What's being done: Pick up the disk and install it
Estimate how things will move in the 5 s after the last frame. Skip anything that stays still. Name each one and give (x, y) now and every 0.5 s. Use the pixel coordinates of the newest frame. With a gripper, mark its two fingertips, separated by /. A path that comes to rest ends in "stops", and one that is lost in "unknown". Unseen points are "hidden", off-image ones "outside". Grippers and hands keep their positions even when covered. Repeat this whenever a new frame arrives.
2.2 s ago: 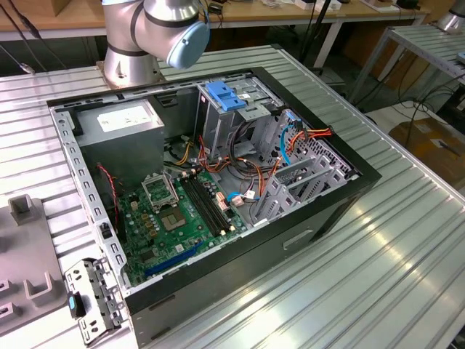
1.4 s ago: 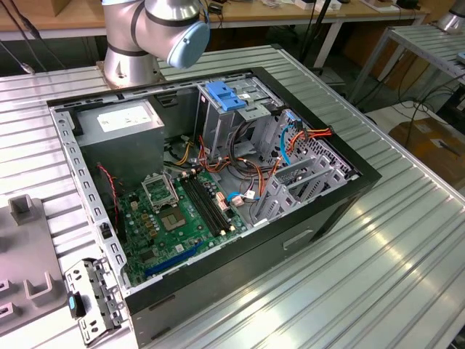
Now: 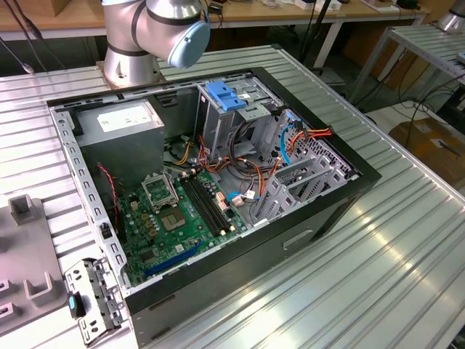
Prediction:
hard disk in blue caddy: hidden hidden hidden hidden hidden hidden hidden (6, 89) (12, 82) (19, 74) (28, 69)

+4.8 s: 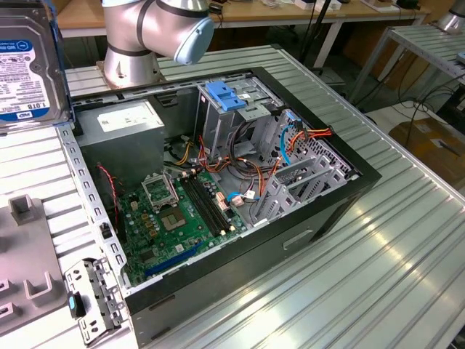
hard disk in blue caddy: (23, 70) (35, 68) (47, 67) (59, 65) (71, 63) (83, 62) (95, 61) (101, 61) (104, 63) (107, 64) (109, 66)
gripper: outside outside outside/(3, 51) (17, 37)/(20, 50) (34, 36)/(38, 48) (49, 35)/(54, 47) (64, 34)/(69, 46) (72, 33)/(78, 45) (72, 33)/(78, 45) (73, 35)/(79, 46) (78, 40)/(84, 52)

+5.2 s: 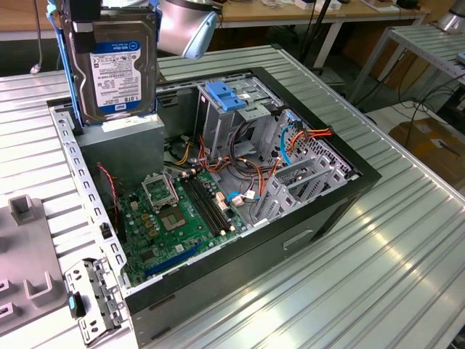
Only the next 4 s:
hard disk in blue caddy: (110, 66) (116, 66) (121, 66) (122, 66) (124, 66) (124, 65) (131, 64) (134, 64) (135, 64)
gripper: (80, 41)/(86, 53) (84, 42)/(91, 54) (92, 42)/(99, 54) (94, 42)/(101, 54) (94, 42)/(101, 54) (96, 42)/(103, 54) (102, 41)/(109, 53) (107, 41)/(114, 53) (107, 41)/(114, 53)

